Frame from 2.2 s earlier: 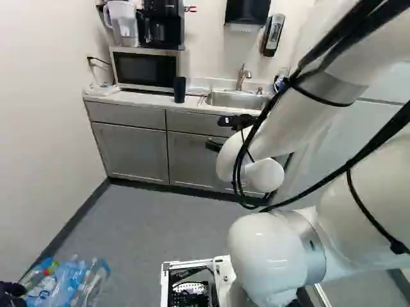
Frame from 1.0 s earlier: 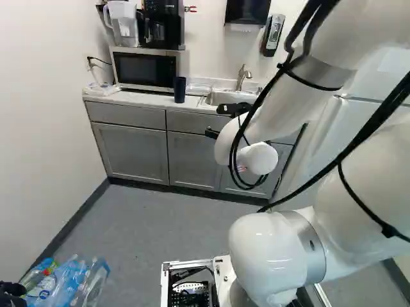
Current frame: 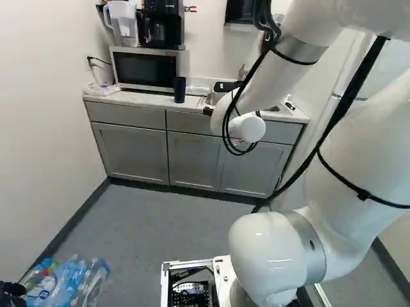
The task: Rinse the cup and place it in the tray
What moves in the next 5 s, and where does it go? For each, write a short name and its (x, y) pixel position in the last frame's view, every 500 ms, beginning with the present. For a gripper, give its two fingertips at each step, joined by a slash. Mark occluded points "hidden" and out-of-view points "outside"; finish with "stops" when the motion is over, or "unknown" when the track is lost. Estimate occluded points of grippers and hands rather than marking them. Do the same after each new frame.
black gripper with orange fingertips: (207, 109)/(237, 113) (207, 104)/(236, 107) (209, 102)/(238, 105) (211, 100)/(240, 104) (213, 98)/(243, 101) (216, 96)/(245, 99) (218, 93)/(248, 96) (221, 89)/(250, 92) (223, 85)/(253, 88) (225, 80)/(256, 83) (228, 74)/(259, 77)

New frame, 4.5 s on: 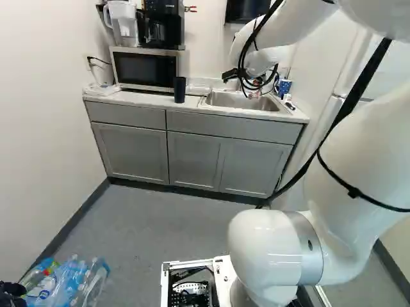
dark blue cup: (179, 90) (179, 90) (179, 90) (179, 90) (179, 90) (180, 90) (182, 90) (183, 91) (185, 93) stops
metal faucet handle: hidden hidden hidden (242, 68) (242, 68) (244, 68) (248, 69) (253, 69) (262, 70) (270, 72) (275, 74)
black gripper with orange fingertips: (225, 80)/(256, 83) (228, 74)/(259, 77) (231, 67)/(262, 70) (233, 61)/(265, 64) (234, 57)/(267, 60) stops

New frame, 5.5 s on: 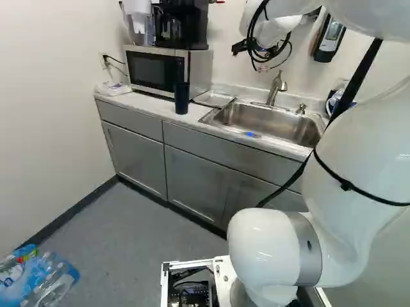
black gripper with orange fingertips: (235, 54)/(268, 58) (236, 55)/(269, 59) (240, 58)/(273, 61) (245, 63)/(277, 66) (249, 69)/(281, 72) (250, 70)/(281, 73) (252, 71)/(282, 73) (253, 71)/(283, 73) (254, 69)/(283, 72) (254, 66)/(282, 69) (253, 66)/(281, 69)

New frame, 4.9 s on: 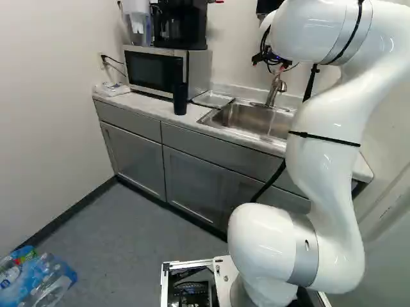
black gripper with orange fingertips: (254, 66)/(282, 69) (249, 66)/(276, 69) (247, 71)/(275, 74) (247, 79)/(277, 82) (247, 87)/(278, 90) (255, 95)/(288, 99) (261, 98)/(296, 103) (259, 98)/(294, 103) (249, 98)/(284, 102) (238, 98)/(272, 100) (226, 98)/(260, 100)

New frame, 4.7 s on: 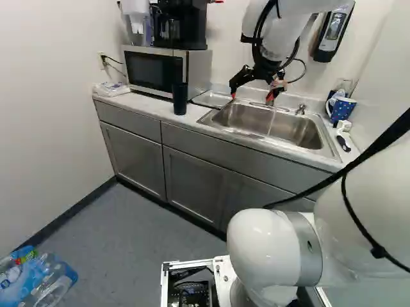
black gripper with orange fingertips: (233, 98)/(267, 100) (222, 98)/(255, 100) (210, 98)/(243, 99) (198, 98)/(231, 98) (188, 100)/(219, 98) (180, 103)/(211, 99) (177, 105)/(207, 101) (175, 106)/(203, 101) (173, 105)/(199, 99) (171, 103)/(196, 97) (170, 99)/(194, 94)

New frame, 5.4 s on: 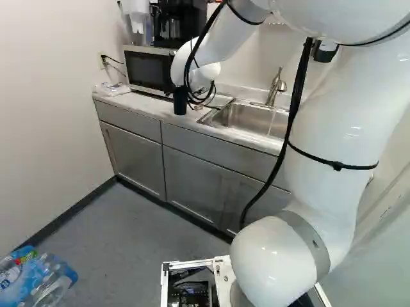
dark blue cup: (180, 98) (180, 98) (180, 98) (180, 98) (180, 98) (181, 98) (184, 95) (190, 87) (197, 81) (206, 80) (215, 80)
black gripper with orange fingertips: (168, 95)/(192, 91) (167, 95)/(191, 90) (167, 97)/(190, 92) (167, 98)/(190, 95) (171, 98)/(187, 96) (173, 98)/(187, 96) (176, 95)/(190, 92) (182, 87)/(197, 85) (189, 80)/(204, 79) (198, 79)/(213, 78) (207, 79)/(222, 78)

